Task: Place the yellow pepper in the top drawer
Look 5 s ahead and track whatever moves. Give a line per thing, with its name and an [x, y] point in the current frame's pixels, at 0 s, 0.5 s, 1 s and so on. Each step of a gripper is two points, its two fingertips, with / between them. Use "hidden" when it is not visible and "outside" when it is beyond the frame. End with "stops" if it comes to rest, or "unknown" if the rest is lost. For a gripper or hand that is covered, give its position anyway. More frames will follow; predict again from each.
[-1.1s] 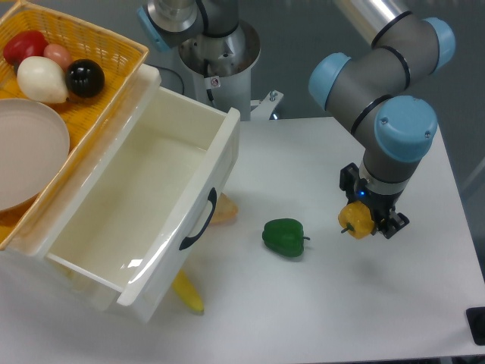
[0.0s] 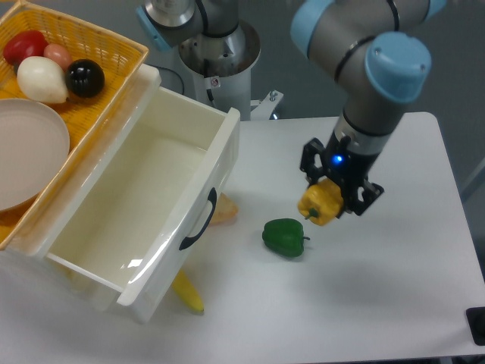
yellow bell pepper: [321, 202] [244, 176] [157, 149] [133, 147] [135, 159] [138, 172] [139, 182] [138, 190] [137, 197] [143, 204] [148, 210]
clear plastic bottle with orange label: hidden [0, 173] [0, 152] [4, 149] stops
gripper: [335, 212]/[314, 195] [271, 190]/[248, 174] [160, 155]/[137, 137] [149, 157]/[126, 139] [152, 167]/[130, 149] [155, 180]/[134, 163] [156, 189]/[135, 172] [152, 198]/[131, 180] [157, 205]/[128, 181] [159, 206]/[126, 178] [156, 202]/[122, 174]

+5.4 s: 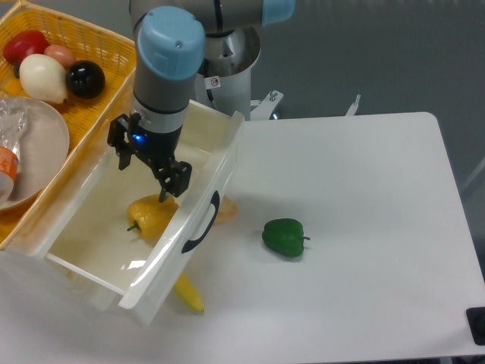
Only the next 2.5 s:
gripper: [158, 196]/[123, 167] [202, 188]/[159, 161] [255, 195]/[206, 173] [316, 230]/[270, 207] [340, 239]/[306, 210] unknown

